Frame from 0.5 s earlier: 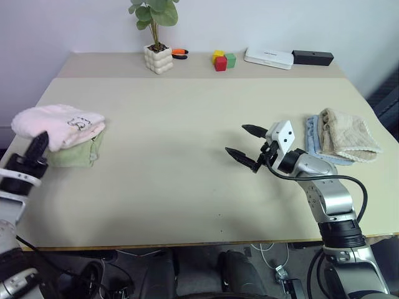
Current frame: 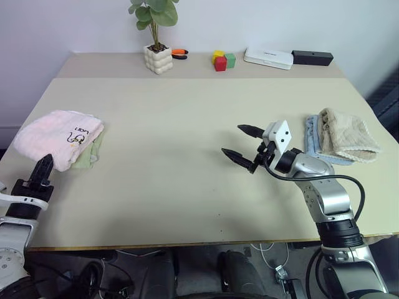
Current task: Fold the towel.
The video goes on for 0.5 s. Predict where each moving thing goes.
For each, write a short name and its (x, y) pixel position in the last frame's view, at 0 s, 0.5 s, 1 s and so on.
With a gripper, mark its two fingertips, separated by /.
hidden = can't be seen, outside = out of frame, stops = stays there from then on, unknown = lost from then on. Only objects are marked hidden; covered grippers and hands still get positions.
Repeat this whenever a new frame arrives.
left gripper: (50, 154)/(52, 160) (61, 168)/(61, 175)

